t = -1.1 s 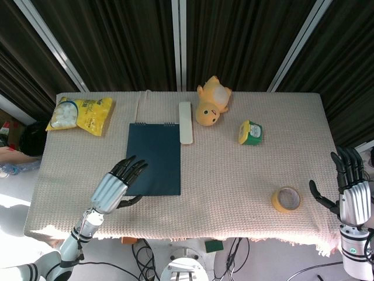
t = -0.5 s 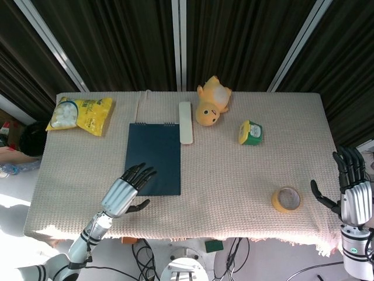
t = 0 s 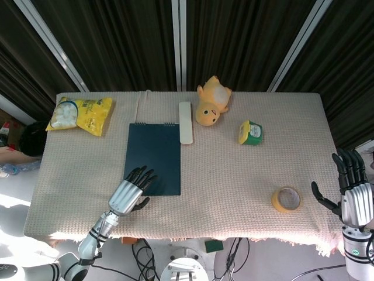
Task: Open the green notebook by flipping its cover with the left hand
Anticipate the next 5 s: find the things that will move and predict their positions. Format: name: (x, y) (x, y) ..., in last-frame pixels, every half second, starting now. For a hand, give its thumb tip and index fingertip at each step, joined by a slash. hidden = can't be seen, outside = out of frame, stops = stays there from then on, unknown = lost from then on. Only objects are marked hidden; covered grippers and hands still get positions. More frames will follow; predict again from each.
dark green spiral notebook: (153, 159) (153, 159) (153, 159) (153, 158) (153, 156) (153, 153) (153, 153) (150, 167) (145, 183) (144, 187) (145, 183)
left robot hand: (149, 198)/(157, 176) (148, 197)/(157, 177) (147, 196)/(157, 177) (146, 193)/(155, 177) (146, 188)/(153, 175) (146, 184)/(150, 174) (146, 181)/(147, 176) (141, 196)/(142, 191) (130, 213)/(131, 206) (131, 193)/(133, 187) (143, 153)/(144, 146)
right robot hand: (313, 182)/(333, 154) (312, 181)/(331, 153) (311, 181)/(330, 152) (310, 180)/(328, 152) (309, 180)/(327, 152) (309, 180)/(327, 152) (310, 179)/(327, 150) (309, 181)/(327, 152) (307, 183)/(324, 155) (308, 182)/(326, 154) (313, 179)/(331, 151)

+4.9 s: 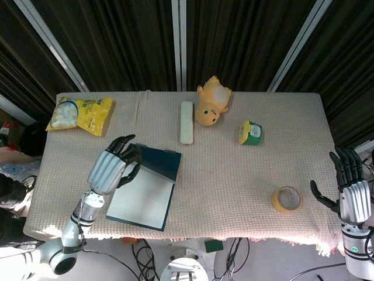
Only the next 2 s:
dark green spiral notebook: (144, 187) (150, 166) (151, 151) (151, 157) (151, 158)
left robot hand: (139, 164)/(140, 159) (159, 105)/(160, 98) (149, 77)/(148, 70) (152, 82)/(140, 54) (114, 154)/(103, 120)
right robot hand: (312, 180)/(331, 152) (316, 175)/(334, 146) (320, 172)/(339, 145) (319, 174)/(338, 147) (320, 188)/(337, 156)

